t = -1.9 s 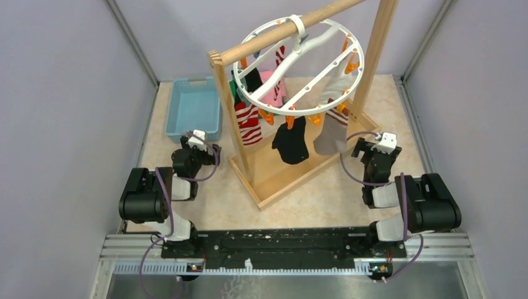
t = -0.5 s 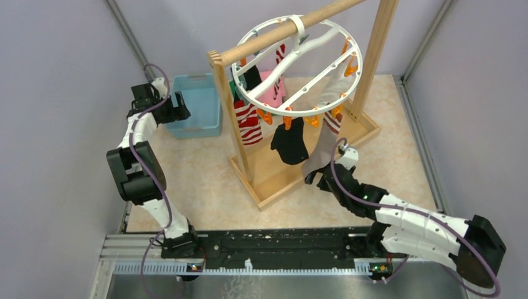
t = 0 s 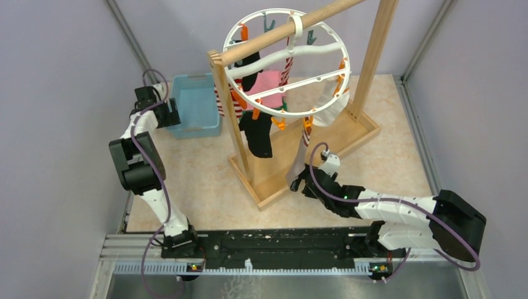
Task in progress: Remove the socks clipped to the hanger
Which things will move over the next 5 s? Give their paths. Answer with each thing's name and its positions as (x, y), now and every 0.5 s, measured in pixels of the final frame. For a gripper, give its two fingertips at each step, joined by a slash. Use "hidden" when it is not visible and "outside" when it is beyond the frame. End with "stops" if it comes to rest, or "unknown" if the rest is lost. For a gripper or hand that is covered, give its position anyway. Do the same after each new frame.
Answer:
blue plastic basket: (196, 105) (196, 105) (188, 118) (175, 132) (178, 143) (183, 175) (194, 186) (215, 190) (234, 194) (244, 202) (259, 202)
wooden stand: (300, 107) (300, 107) (298, 104) (292, 96) (291, 92) stops
white round clip hanger: (287, 62) (290, 59) (286, 56) (279, 48) (280, 44) stops
black sock: (257, 134) (269, 136) (254, 128) (246, 113) (248, 107) (262, 123) (256, 113) (260, 118) stops
grey sock with striped cuff: (300, 156) (299, 158) (295, 153) (287, 142) (286, 134) (293, 135) (303, 117) (303, 123) (303, 117) (304, 125) (302, 118)
white sock: (332, 103) (341, 100) (330, 97) (322, 86) (325, 84) (331, 87) (326, 82) stops
robot's left gripper: (160, 126)/(178, 122) (168, 128)/(171, 127) (164, 142)/(165, 142) (144, 151)/(146, 151) (142, 157)/(143, 157) (141, 166)/(142, 167) (156, 164)/(157, 165) (180, 163)/(180, 165) (200, 163)/(201, 164) (212, 173)/(212, 174) (218, 165)/(222, 185)
robot's right gripper: (290, 179)/(311, 185) (291, 182)/(307, 188) (285, 174)/(293, 179) (283, 166)/(287, 173) (279, 157)/(289, 167) (280, 160)/(300, 168) (264, 183)/(286, 180) (245, 185)/(268, 178) (272, 174)/(297, 170) (277, 182)/(301, 174) (294, 184)/(296, 184)

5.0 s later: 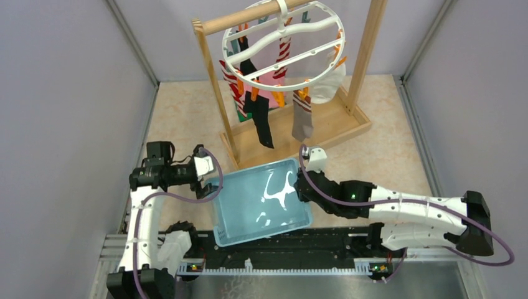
blue plastic basket: (260, 202) (279, 200) (287, 200) (291, 199) (295, 197) stops
robot's left gripper: (217, 162)/(223, 187) (209, 150)/(220, 173) (201, 142)/(216, 162) (198, 137)/(214, 156) (198, 138)/(215, 156) (196, 135)/(214, 152) (193, 134)/(212, 151) (198, 135)/(215, 150) (204, 129)/(220, 145) (216, 125)/(229, 143) (220, 127)/(232, 145)
robot's right gripper: (296, 184)/(299, 183) (319, 184)/(321, 184) (319, 175)/(339, 173) (294, 178)/(306, 178) (314, 161)/(325, 165) (307, 156)/(328, 161) (291, 170)/(316, 168) (289, 174)/(313, 169) (283, 171)/(306, 164) (267, 144)/(285, 139) (256, 127)/(267, 123)

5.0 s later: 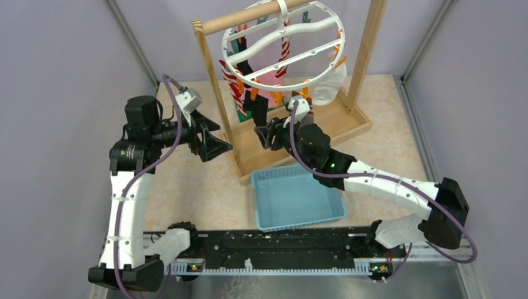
black sock: (260, 118) (261, 119) (259, 118) (257, 122) (264, 131) (265, 138) (262, 143) (259, 142) (261, 137) stops
grey sock with striped cuff: (303, 121) (303, 121) (303, 121) (303, 121) (300, 121) (306, 119) (314, 114) (313, 116) (316, 115) (310, 118) (310, 114)
white sock: (328, 83) (328, 83) (328, 83) (329, 84) (328, 84) (326, 80) (324, 73) (327, 78) (325, 71) (326, 73) (322, 74)
robot's left gripper: (220, 127)/(232, 145) (223, 135)/(234, 152) (226, 139)/(235, 155) (224, 142)/(234, 158) (228, 138)/(238, 154) (243, 137)/(250, 152) (253, 140)/(255, 151) (255, 143)/(255, 145) stops
robot's right gripper: (256, 127)/(266, 124) (264, 130)/(264, 130) (262, 142)/(276, 136) (255, 129)/(255, 129) (268, 140)/(268, 140) (262, 156)/(262, 156) (257, 159)/(257, 158) (255, 160)/(255, 159) (257, 133)/(269, 126) (258, 103)/(270, 99) (256, 92)/(259, 91)

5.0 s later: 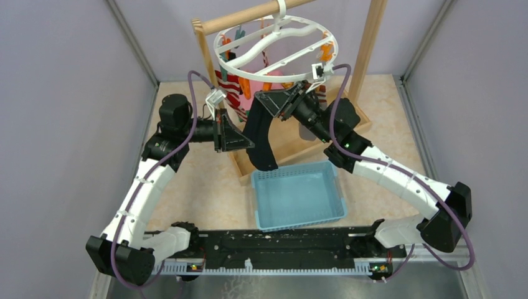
white round clip hanger: (276, 48) (278, 48) (281, 47) (284, 45) (287, 44) (284, 46) (282, 47) stops
black sock: (260, 135) (261, 141) (263, 148) (265, 169) (275, 189) (280, 199) stops
grey sock with striped cuff: (310, 114) (310, 115) (310, 116) (318, 112) (328, 104) (324, 106) (311, 114) (306, 117) (292, 125) (272, 132) (261, 136)
white sock: (322, 74) (322, 72) (323, 70) (324, 65) (321, 61) (320, 67) (328, 77) (328, 81) (329, 82) (328, 85) (327, 91)
robot's left gripper: (255, 144)/(255, 144) (259, 152)/(259, 152) (259, 151)/(259, 151) (266, 163)/(266, 163) (276, 177)/(276, 198) (244, 138)/(252, 164) (222, 137)/(233, 160) (225, 140)/(235, 163) (229, 146)/(238, 168) (237, 141)/(244, 162) (246, 142)/(248, 161)
robot's right gripper: (256, 92)/(259, 91) (263, 99)/(267, 98) (266, 94)/(268, 94) (270, 93)/(271, 93) (296, 91)/(297, 91) (299, 108)/(317, 108) (281, 142)/(302, 135) (296, 134)/(319, 129) (284, 126)/(285, 125) (259, 136)/(260, 136) (249, 148)/(249, 148)

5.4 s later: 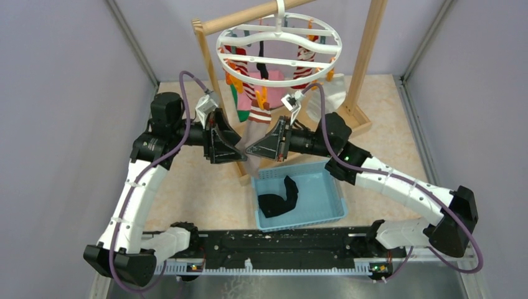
grey sock with striped cuff: (253, 139) (252, 139) (252, 138) (253, 137) (255, 138) (257, 140) (254, 151) (259, 167) (271, 189) (280, 202) (282, 205)
robot's left gripper: (248, 145)/(247, 156) (248, 146)/(248, 146) (249, 143)/(249, 143) (251, 143)/(251, 143) (254, 147)/(254, 147) (257, 150)/(257, 150) (255, 150)/(255, 150) (261, 167)/(261, 167) (277, 185)/(277, 185) (281, 158)/(282, 182) (264, 148)/(268, 172)
robot's right gripper: (246, 148)/(246, 148) (253, 141)/(261, 135) (258, 103)/(277, 94) (249, 101)/(270, 92) (243, 99)/(263, 91) (245, 95)/(260, 90) (250, 89)/(255, 87) (243, 106)/(266, 99) (303, 122)/(327, 123) (324, 111)/(349, 117) (325, 92)/(326, 92)

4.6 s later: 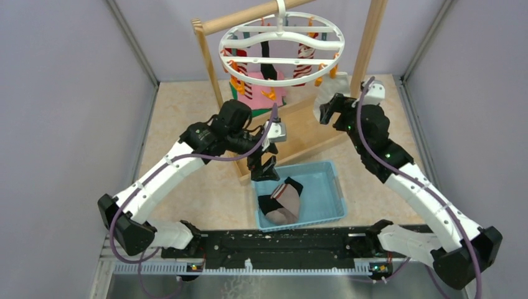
white sock: (332, 96) (330, 96) (285, 127) (267, 133) (264, 134) (262, 137) (263, 135) (263, 135) (262, 137) (263, 154) (266, 188)
robot's left gripper: (277, 153)/(279, 178) (260, 144)/(265, 167) (258, 136)/(265, 157) (256, 136)/(263, 157) (252, 130)/(260, 152) (258, 144)/(259, 146) (258, 145)/(258, 145) (259, 144)/(259, 144) (259, 147)/(259, 147) (261, 154)/(261, 154) (271, 184)/(271, 191)
robot's right gripper: (322, 105)/(346, 109) (321, 93)/(322, 93) (279, 122)/(279, 122) (260, 132)/(260, 131) (256, 135)/(256, 135) (254, 137)/(255, 135) (258, 113)/(270, 107) (252, 102)/(267, 95) (257, 92)/(260, 91) (258, 88)/(259, 88) (257, 92)/(261, 91)

